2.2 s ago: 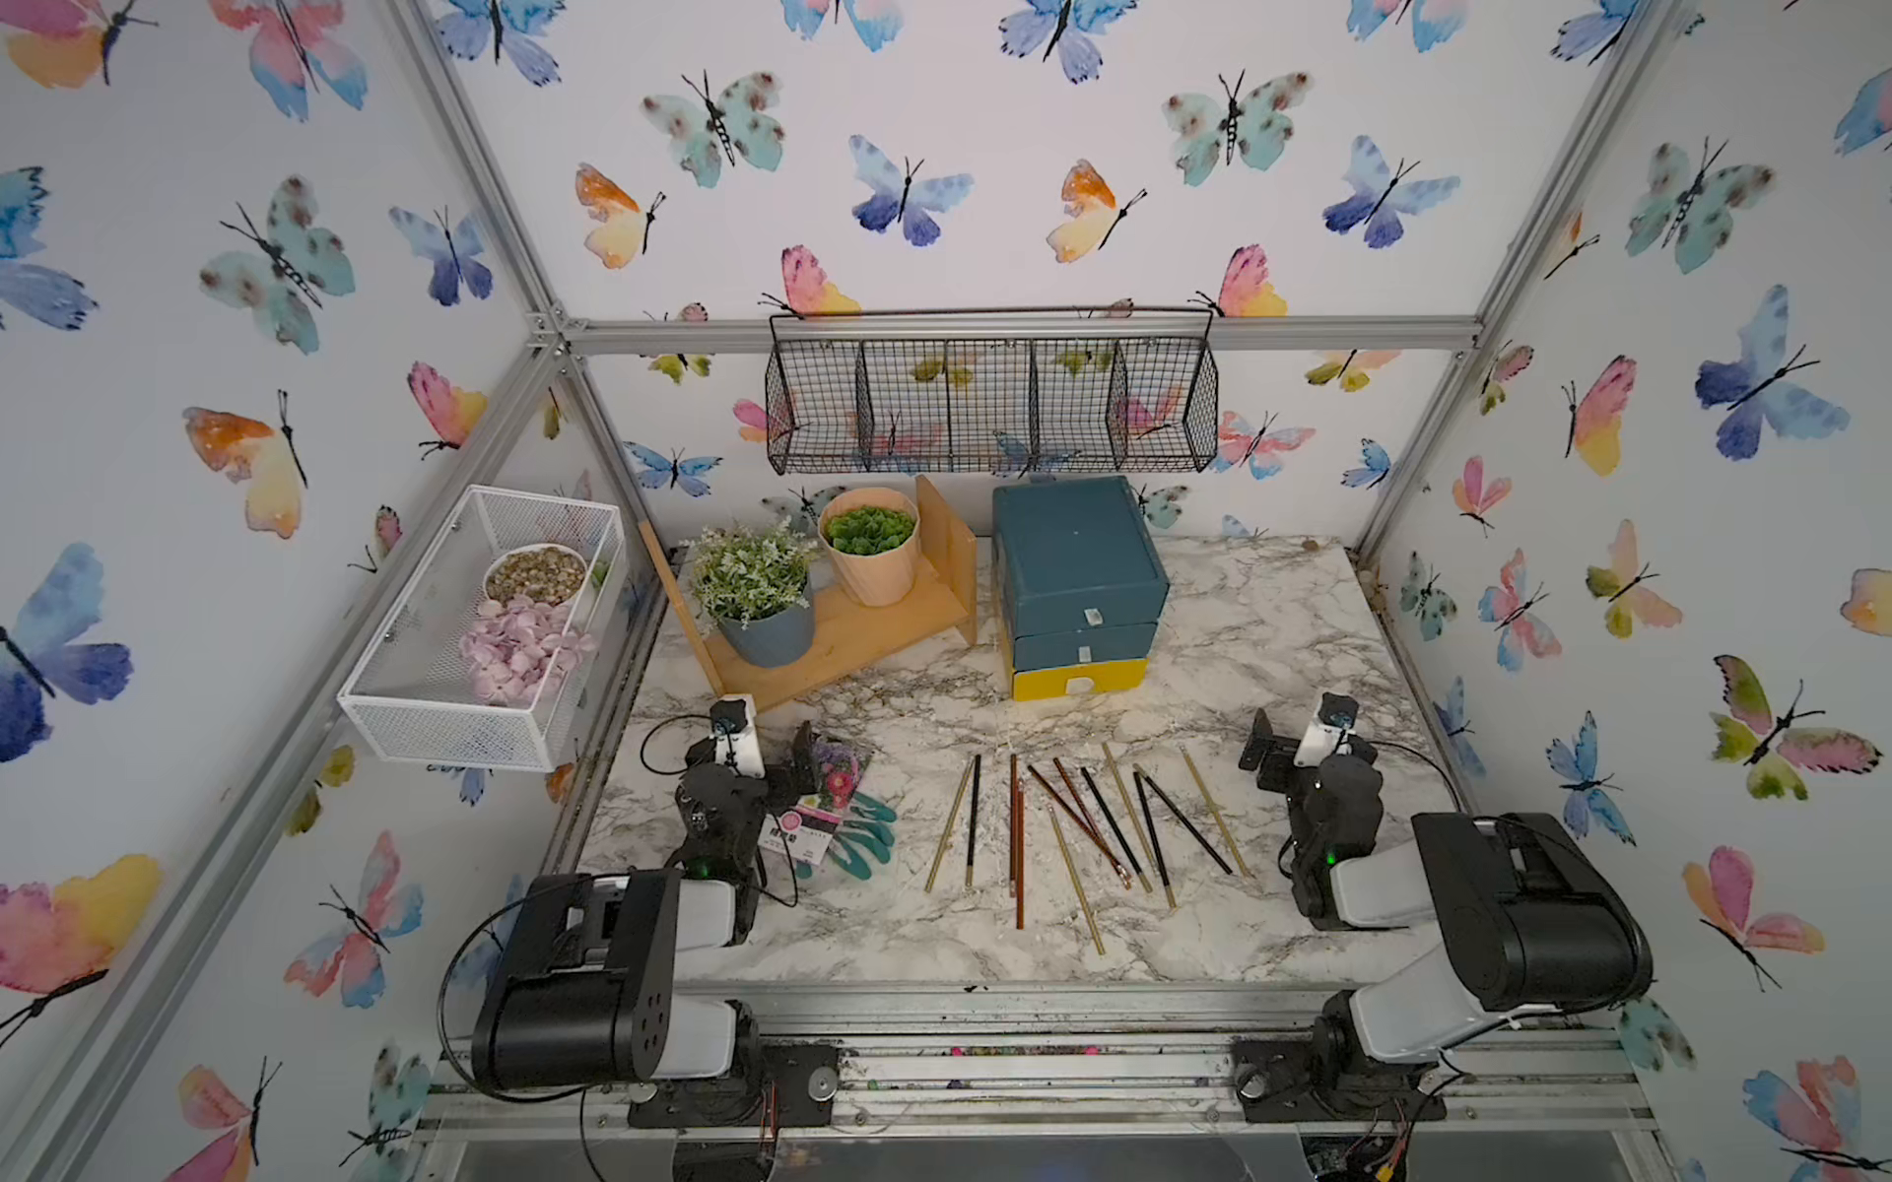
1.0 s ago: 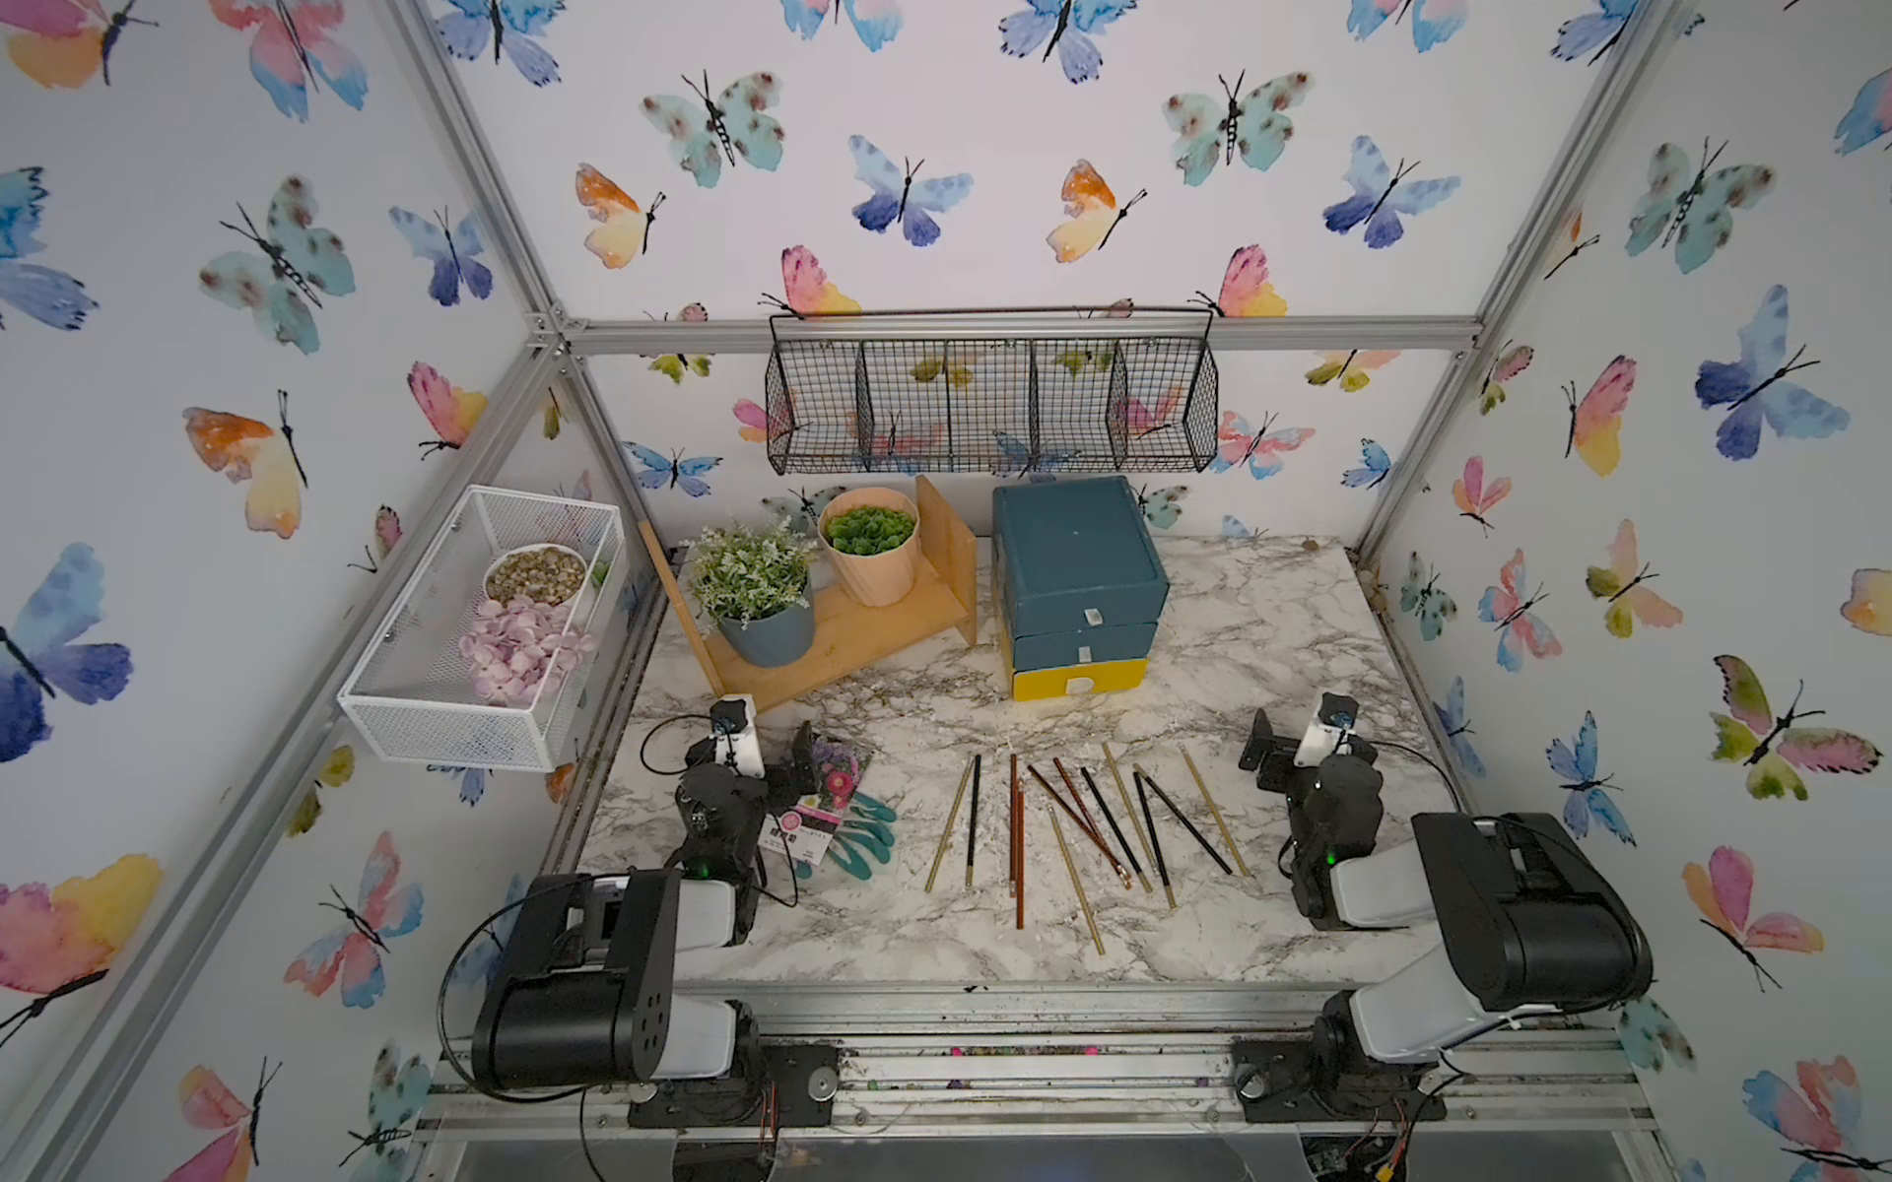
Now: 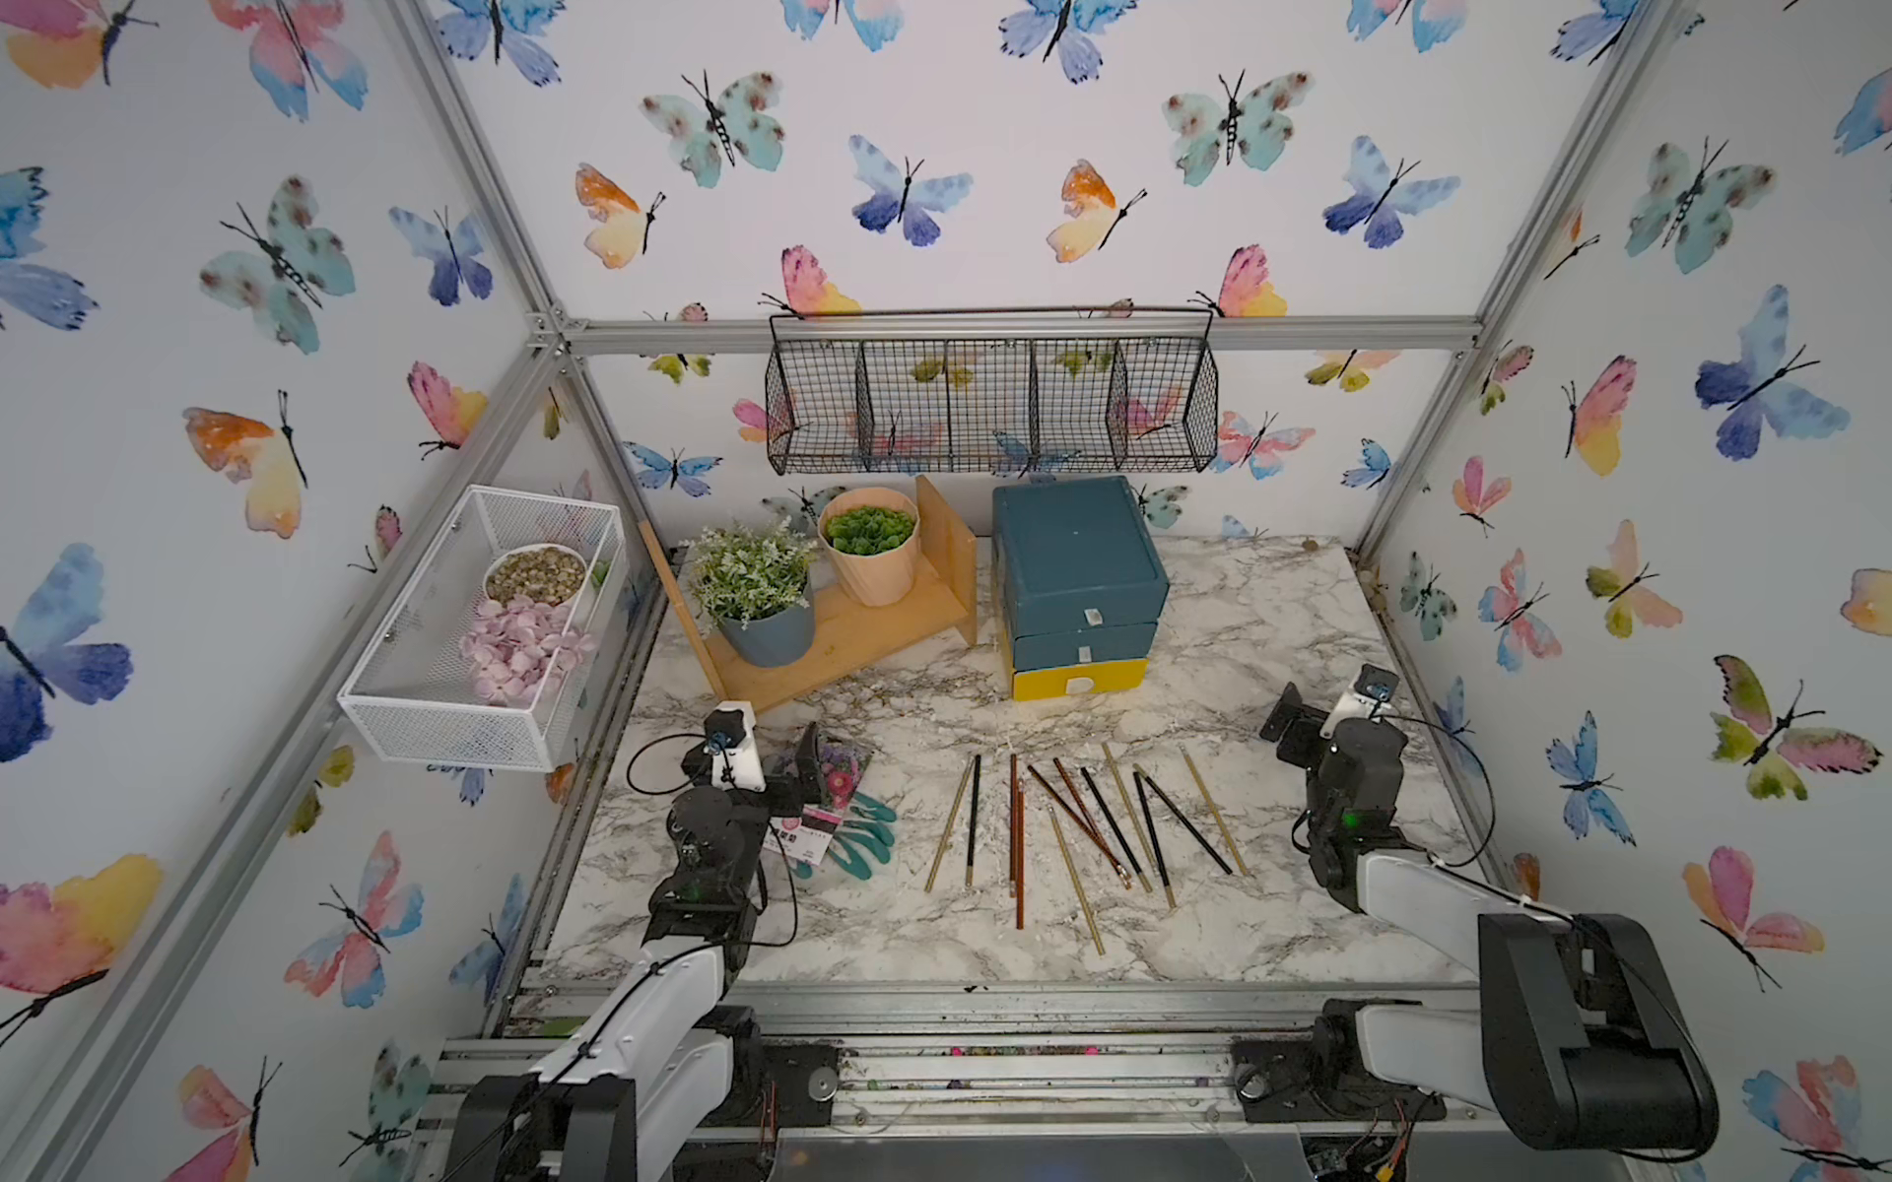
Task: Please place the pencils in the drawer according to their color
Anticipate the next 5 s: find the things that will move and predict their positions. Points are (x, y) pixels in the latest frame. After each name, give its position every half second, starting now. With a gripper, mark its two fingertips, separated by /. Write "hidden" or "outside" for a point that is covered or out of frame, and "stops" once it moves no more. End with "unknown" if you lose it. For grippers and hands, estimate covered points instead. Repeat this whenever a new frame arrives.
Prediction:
teal drawer: (1079, 561) (1079, 561) (1079, 561) (1079, 561) (1079, 561) (1079, 561) (1079, 561) (1081, 569) (1089, 596) (1095, 620) (1100, 641)
right gripper: (1289, 683)/(1339, 703) (1257, 685)/(1300, 706) (1217, 676)/(1250, 692) (1154, 646)/(1182, 652) (1104, 622)/(1129, 621) (1089, 614)/(1107, 611) (1088, 612)/(1096, 611) (1090, 619)/(1096, 616) (1098, 649)/(1104, 646) (1102, 675)/(1110, 672) (1104, 698)/(1114, 695)

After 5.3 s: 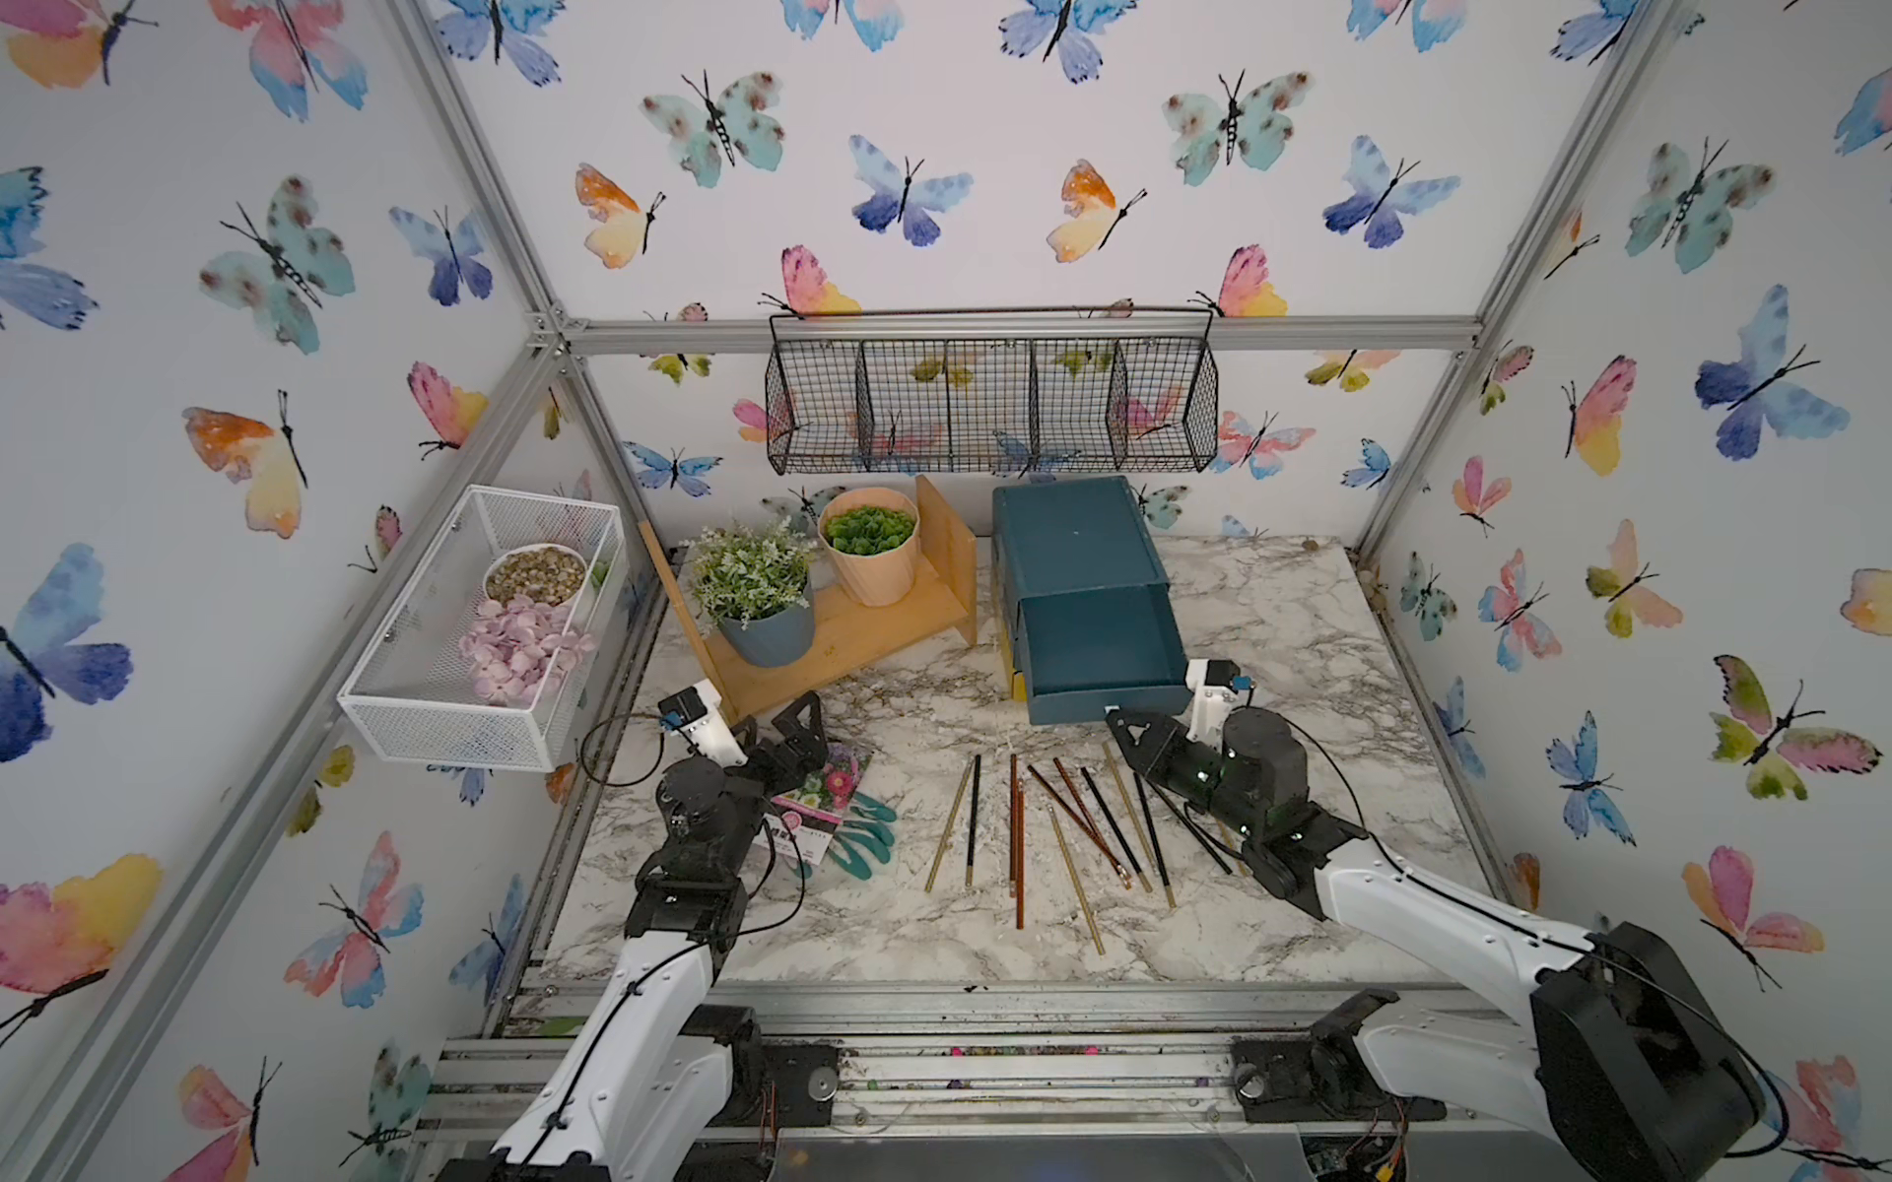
right gripper: (1106, 712)/(1117, 709) (1125, 742)/(1145, 736) (1148, 804)/(1168, 798) (1152, 844)/(1172, 838) (1152, 852)/(1173, 847) (1157, 856)/(1180, 852) stops

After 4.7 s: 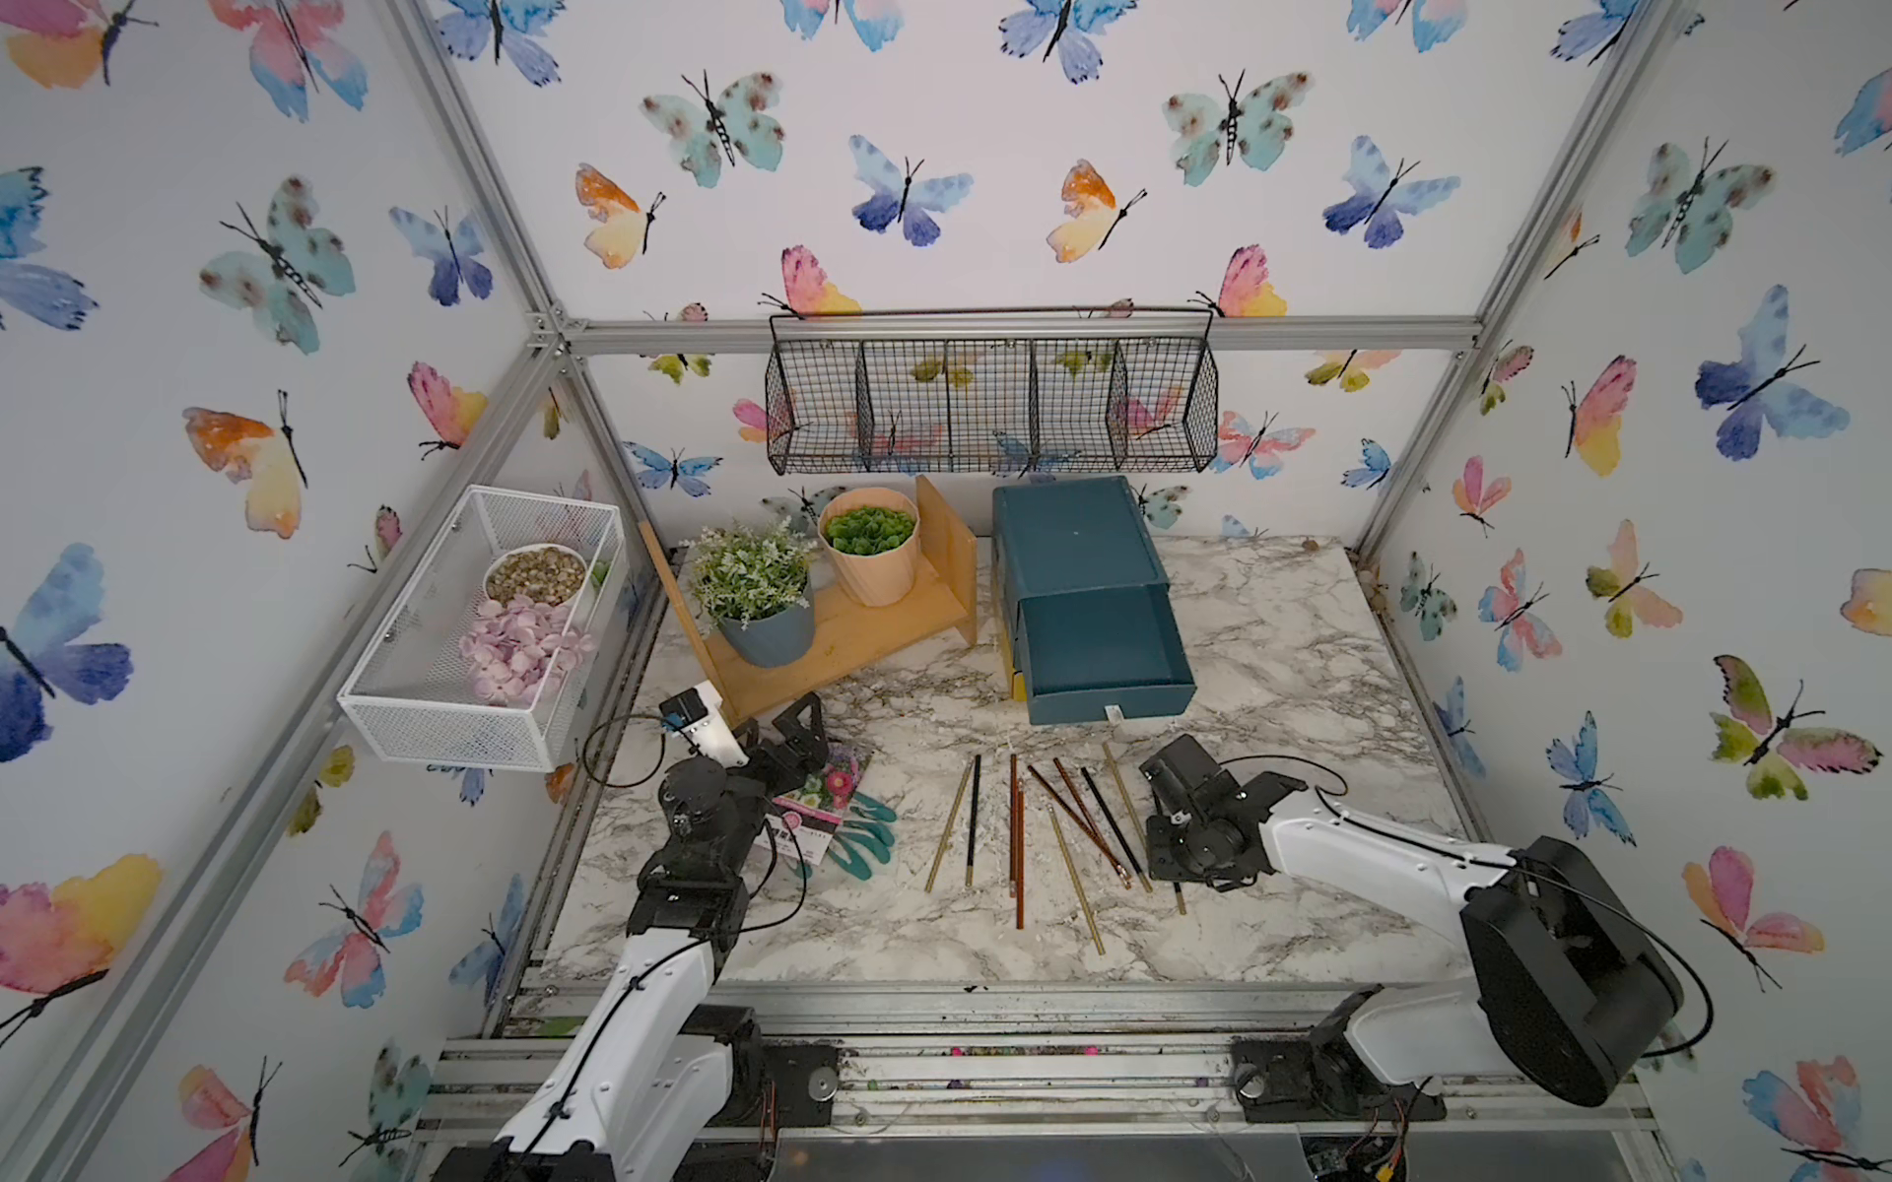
black pencil: (1168, 839) (1168, 839) (1171, 842) (1168, 839) (1170, 842) (1181, 840) (1201, 824) (1223, 765) (1204, 657) (1130, 617) (1104, 645)
right gripper: (1159, 863)/(1179, 860) (1162, 866)/(1179, 863) (1165, 872)/(1182, 869) (1168, 869)/(1177, 869) (1170, 870)/(1179, 870) (1180, 867)/(1189, 867) (1198, 850)/(1207, 850) (1220, 785)/(1229, 785) (1204, 680)/(1213, 680) (1145, 649)/(1155, 645) (1134, 661)/(1150, 652)

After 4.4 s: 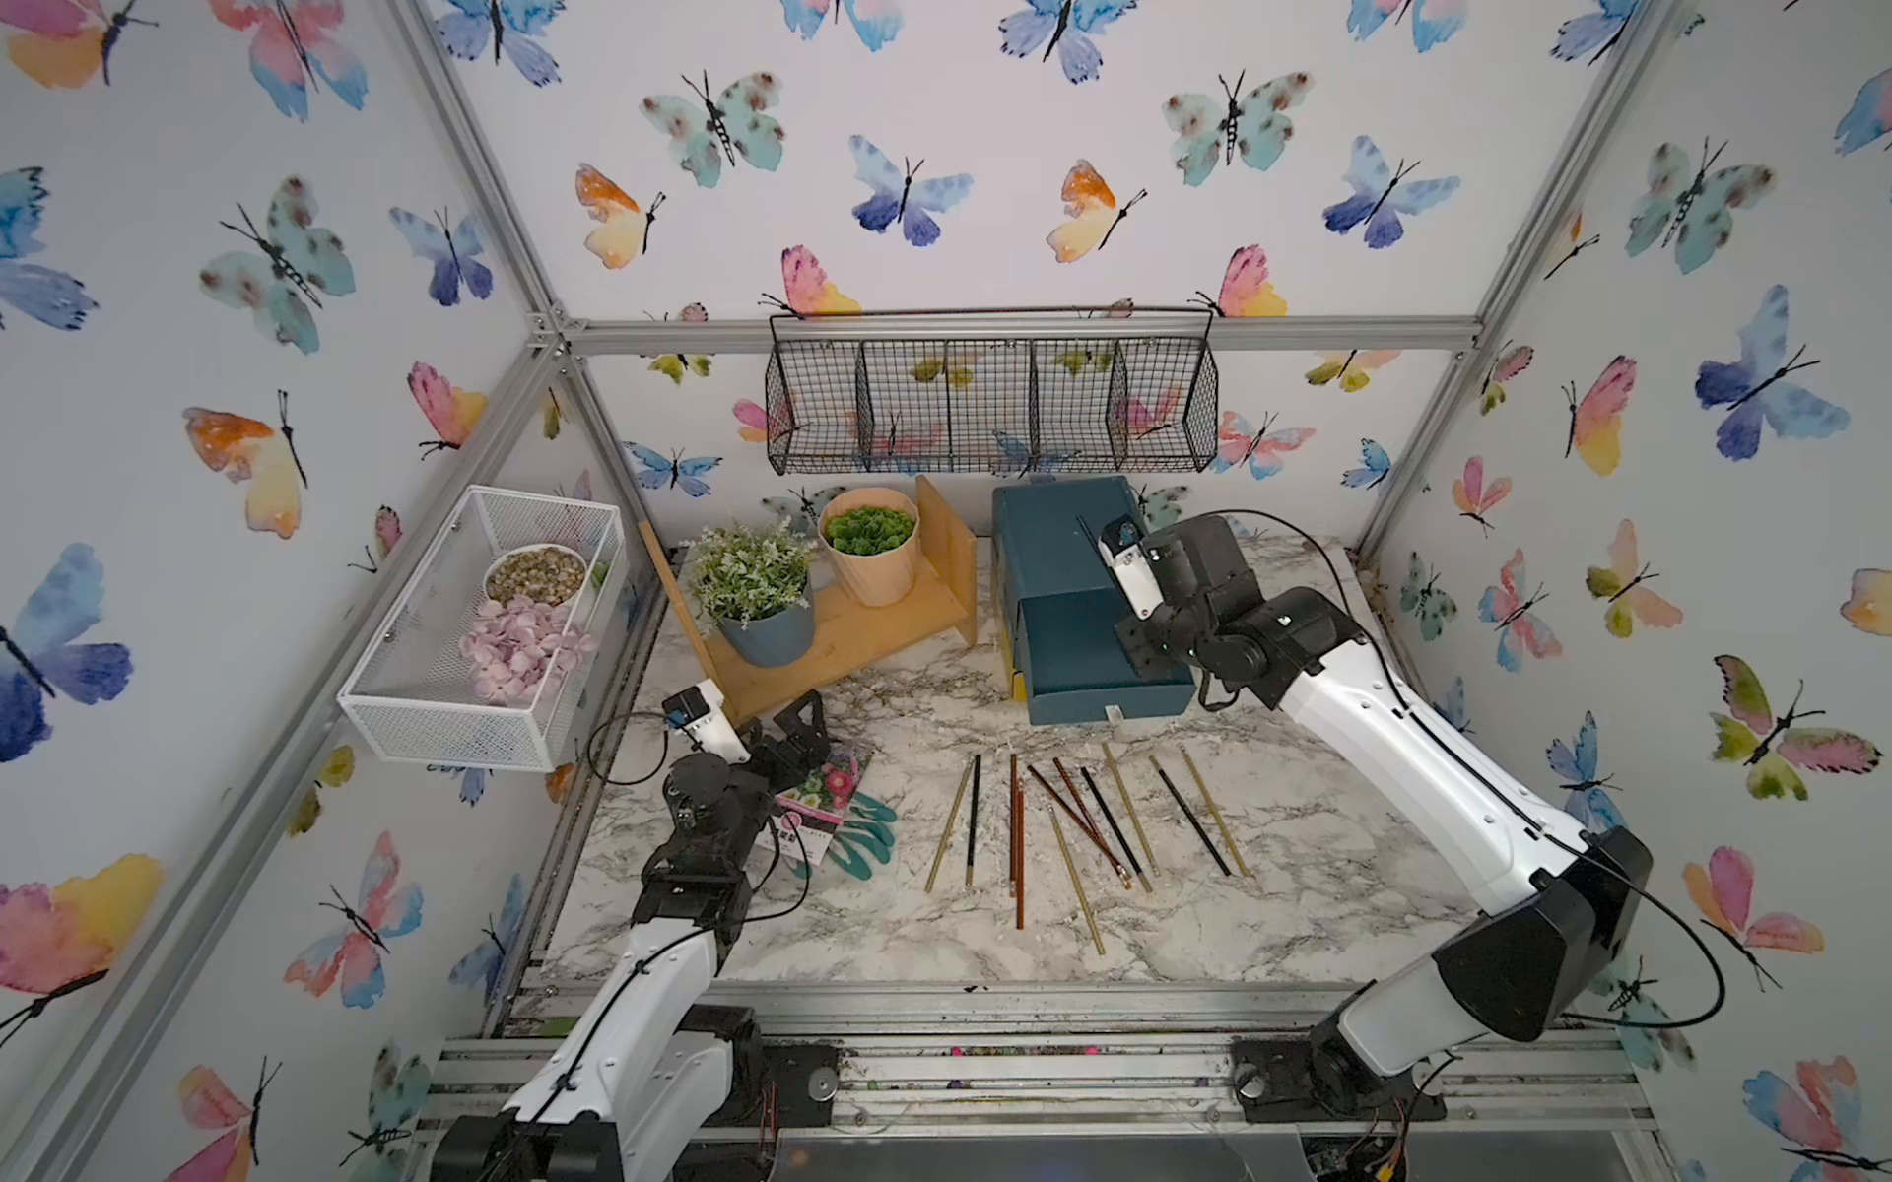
black pencil: (1135, 612) (1109, 639) (1083, 666) (1090, 677) stops
right gripper: (1147, 647)/(1156, 644) (1137, 659)/(1151, 651) (1126, 671)/(1145, 657) (1143, 647)/(1162, 631) (1238, 615)/(1250, 595) (1253, 742)/(1268, 725) (1226, 809)/(1242, 794) (1197, 815)/(1216, 804) (1187, 820)/(1208, 812) stops

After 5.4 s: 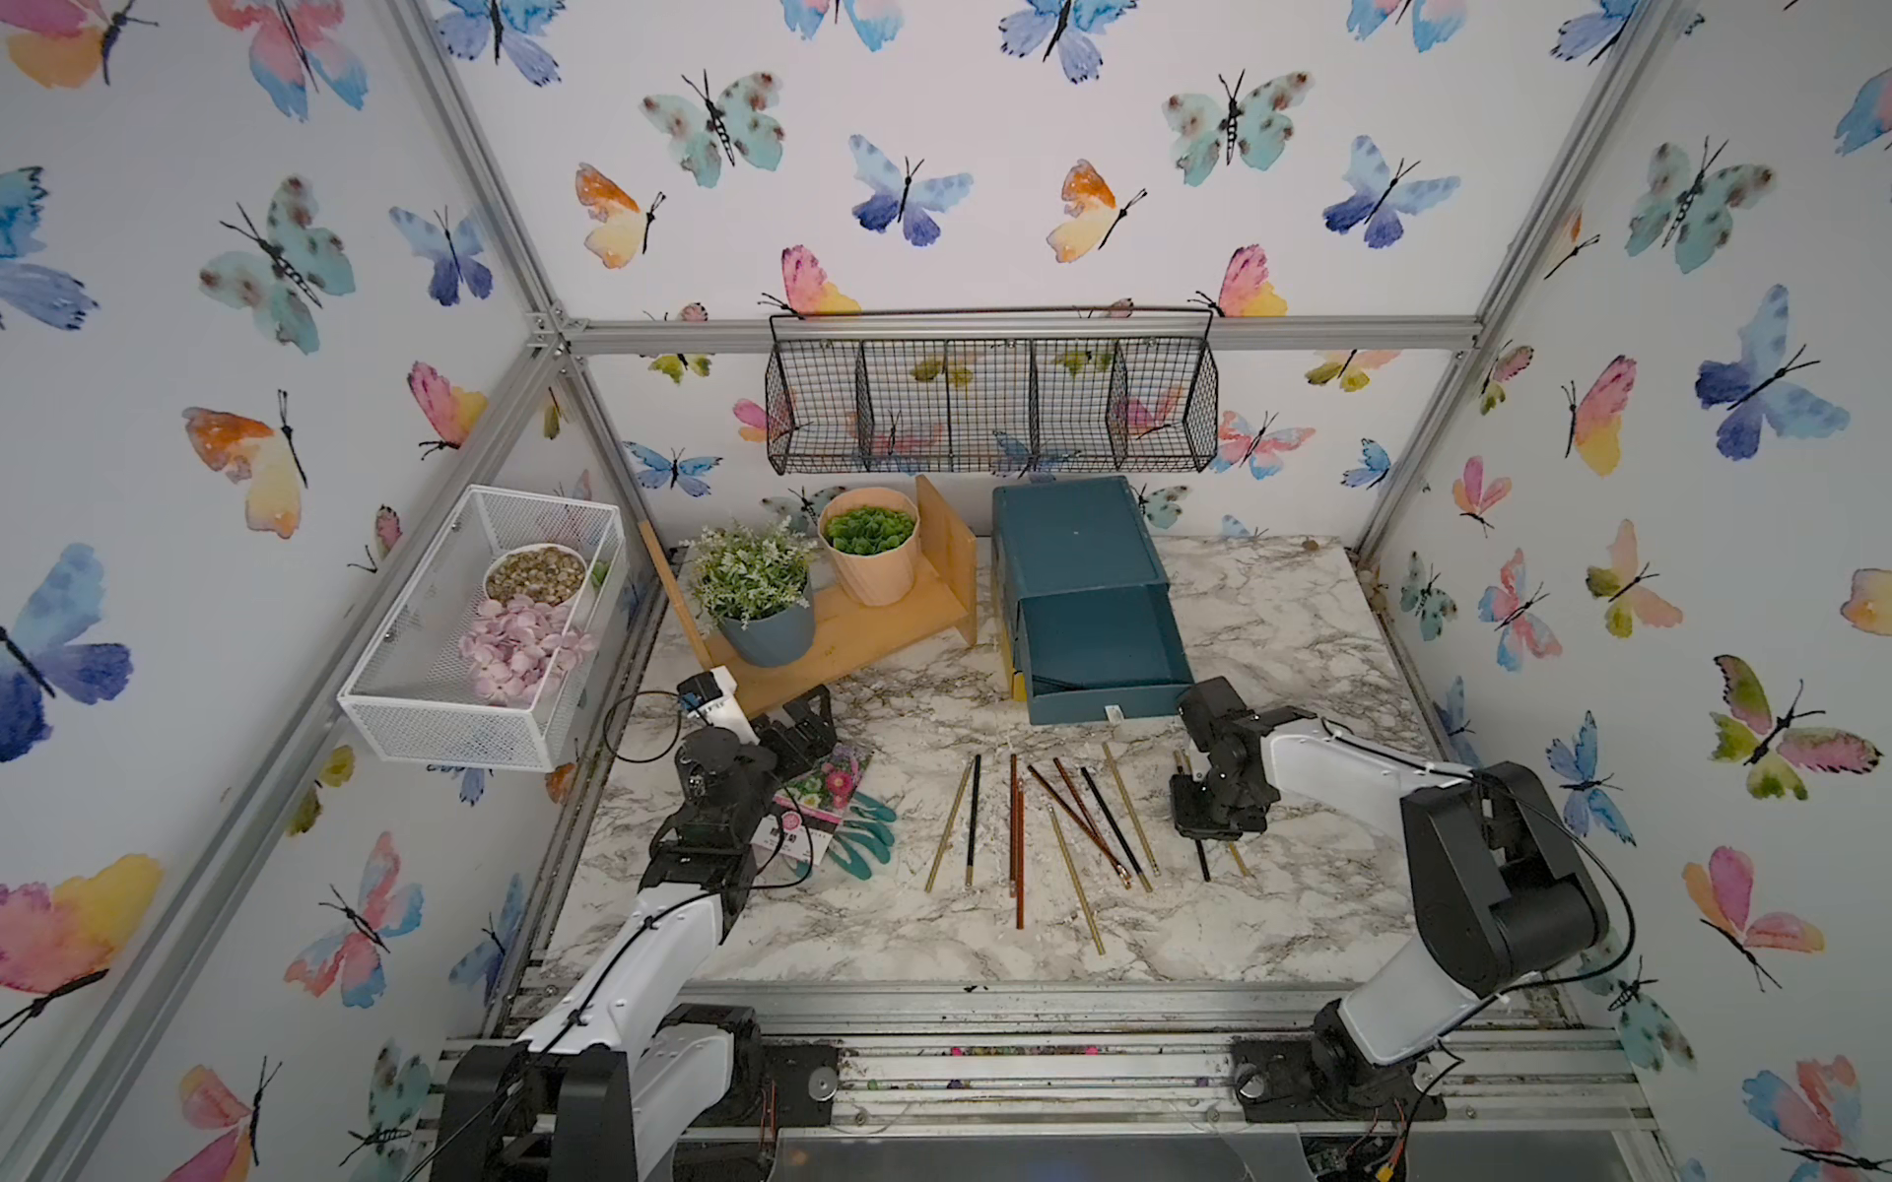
black pencil: (1191, 816) (1191, 816) (1191, 815) (1190, 810) (1212, 763) (1236, 660) (1201, 584) (1150, 583) (1130, 605) (1094, 668) (1096, 680)
right gripper: (1186, 824)/(1200, 821) (1188, 824)/(1197, 821) (1188, 824)/(1197, 821) (1187, 819)/(1196, 816) (1209, 778)/(1218, 775) (1233, 688)/(1241, 685) (1208, 625)/(1217, 623) (1169, 625)/(1178, 622) (1152, 642)/(1161, 636) (1140, 652)/(1158, 639) (1146, 666)/(1167, 654)

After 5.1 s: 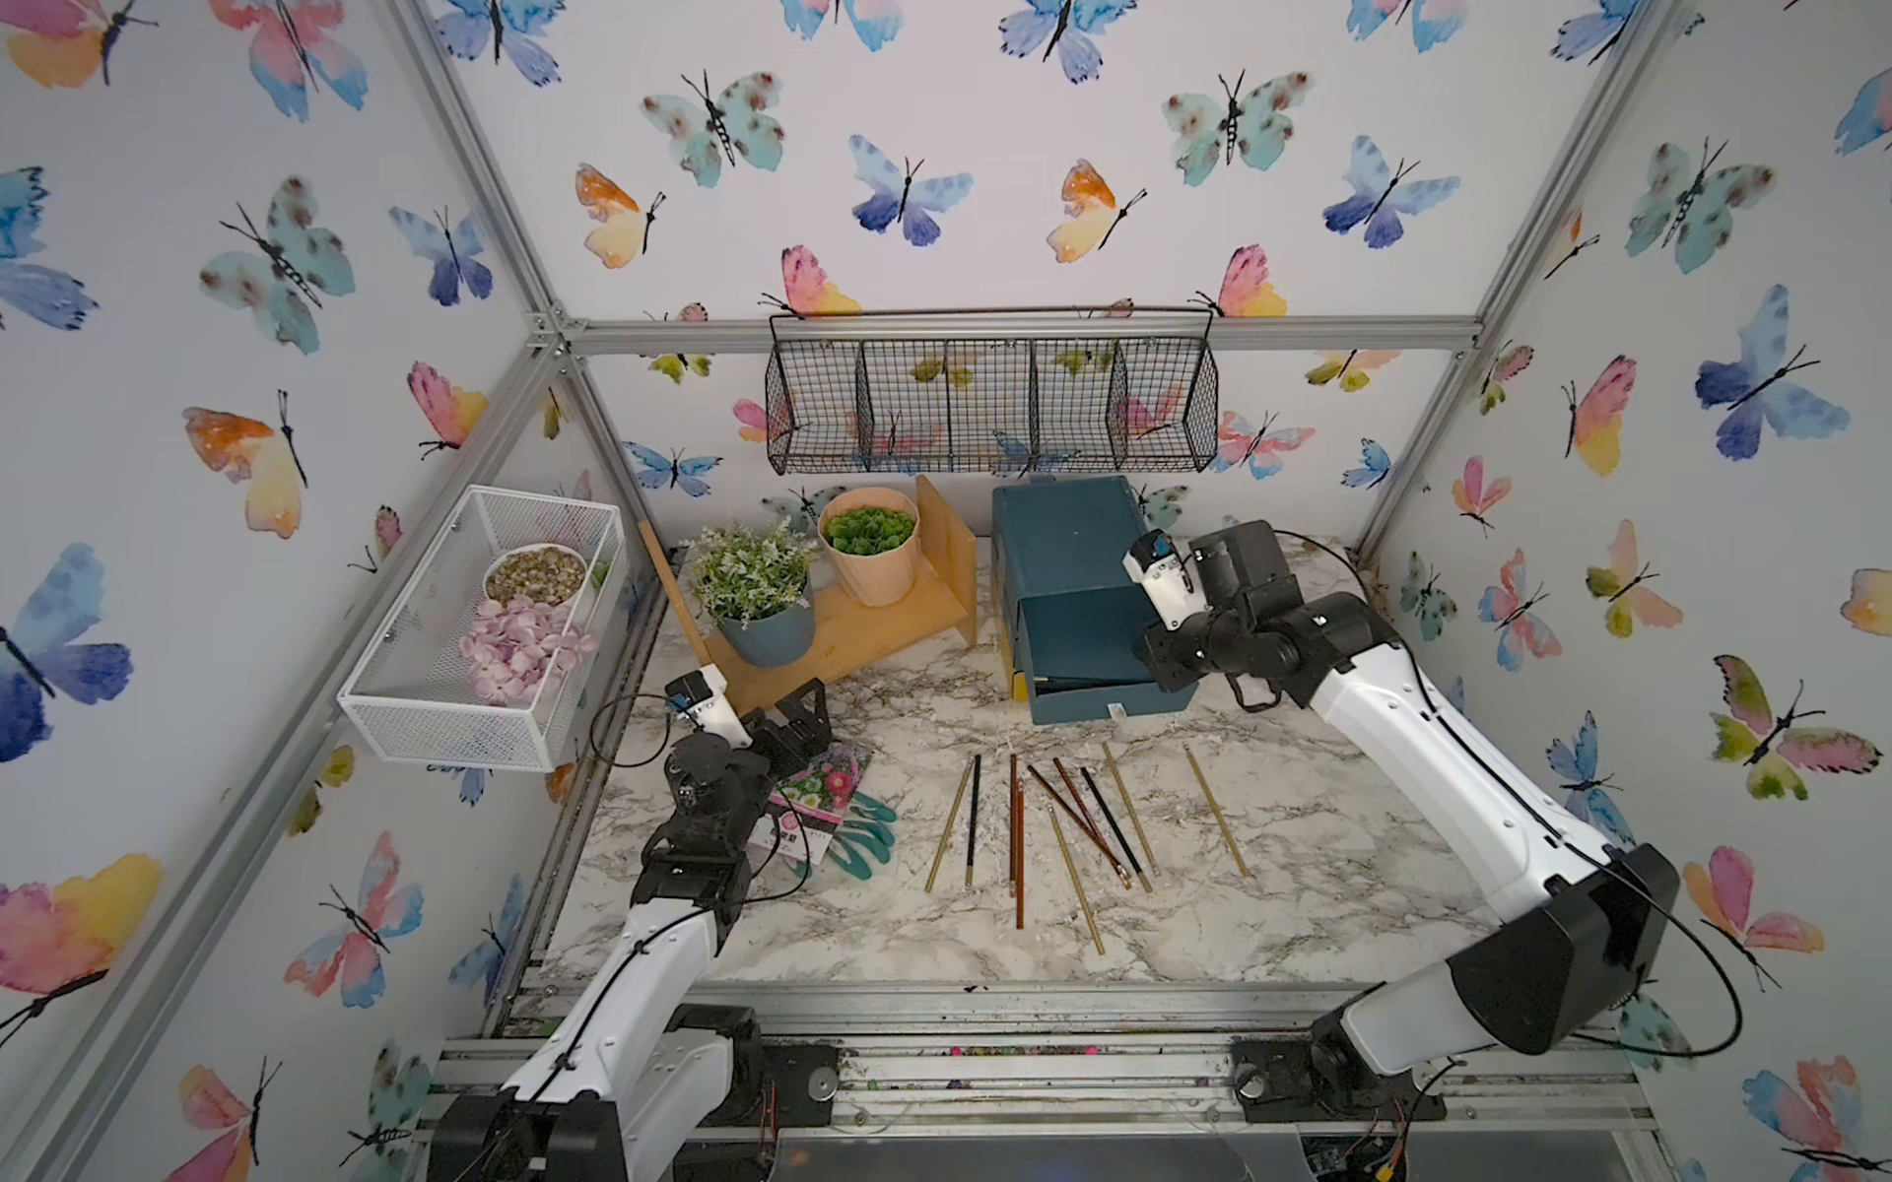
right gripper: (1147, 668)/(1168, 656) (1174, 759)/(1194, 751) (1154, 820)/(1177, 813) (1135, 881)/(1159, 875) (1129, 877)/(1152, 871) stops

